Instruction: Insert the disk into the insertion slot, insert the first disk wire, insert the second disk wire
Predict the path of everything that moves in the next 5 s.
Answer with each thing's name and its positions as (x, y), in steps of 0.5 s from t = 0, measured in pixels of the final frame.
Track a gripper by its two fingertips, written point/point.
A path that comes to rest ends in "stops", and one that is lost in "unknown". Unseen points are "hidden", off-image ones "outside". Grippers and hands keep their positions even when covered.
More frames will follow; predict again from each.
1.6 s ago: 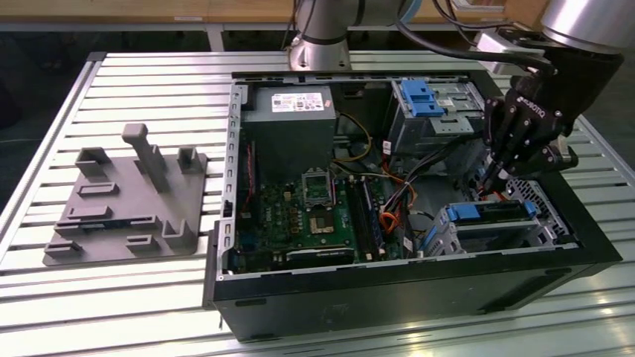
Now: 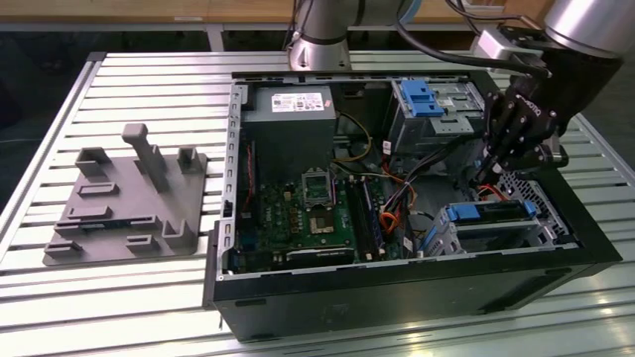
gripper: (482, 179)/(483, 181) (487, 182)/(488, 184) (490, 188)/(491, 190) (493, 193)/(494, 196) (495, 196)/(496, 199) stops

